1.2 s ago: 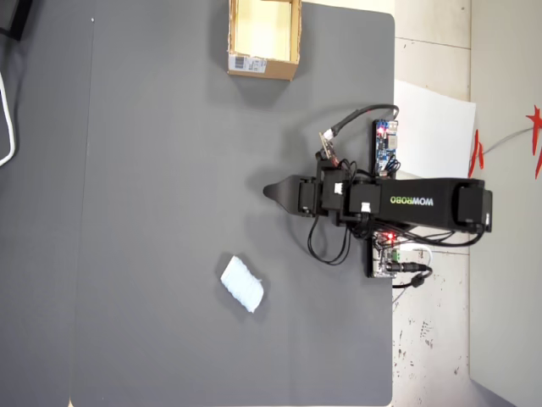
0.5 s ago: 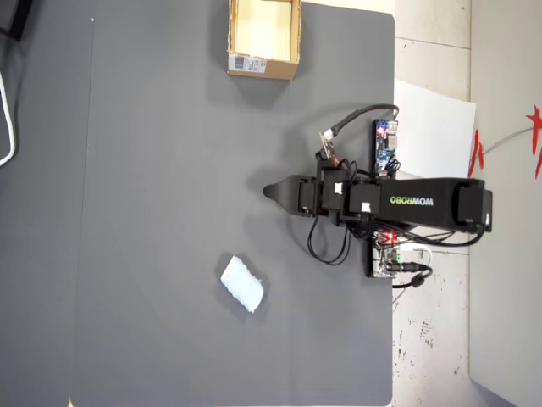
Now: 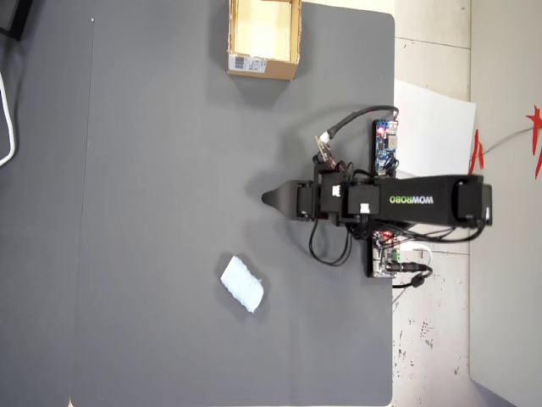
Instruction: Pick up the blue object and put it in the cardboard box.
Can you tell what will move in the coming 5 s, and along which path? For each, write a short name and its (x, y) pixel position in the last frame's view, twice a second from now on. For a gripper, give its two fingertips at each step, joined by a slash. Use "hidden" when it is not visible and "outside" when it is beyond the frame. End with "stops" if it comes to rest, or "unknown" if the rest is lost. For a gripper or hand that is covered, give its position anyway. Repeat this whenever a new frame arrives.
light blue sponge: (242, 284) (242, 284) (242, 284) (242, 284) (242, 285) (241, 286) (242, 255) (245, 204) (253, 132) (264, 46) (271, 14)
black robot gripper: (262, 198)/(265, 198) (259, 234)/(263, 233) (255, 268)/(262, 262) (249, 298)/(264, 281) (240, 317)/(261, 289) (238, 312)/(256, 289) (239, 277)/(256, 264) (236, 229)/(255, 223) (241, 148)/(260, 152) (252, 44)/(268, 60) (253, 16)/(265, 32)

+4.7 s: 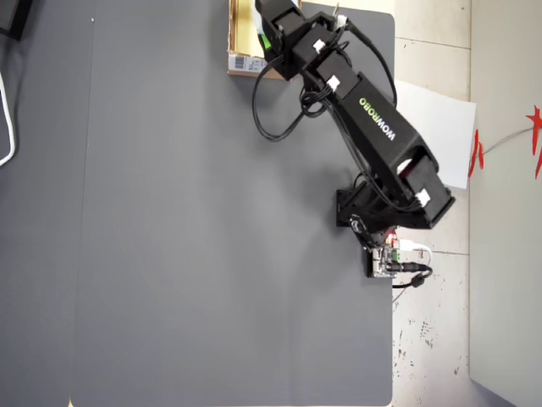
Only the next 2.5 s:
black robot gripper: (256, 3)/(272, 23) (251, 25)/(260, 38) (245, 90)/(249, 95) (248, 192)/(252, 193) (262, 205)/(265, 205) (263, 204)/(266, 204)

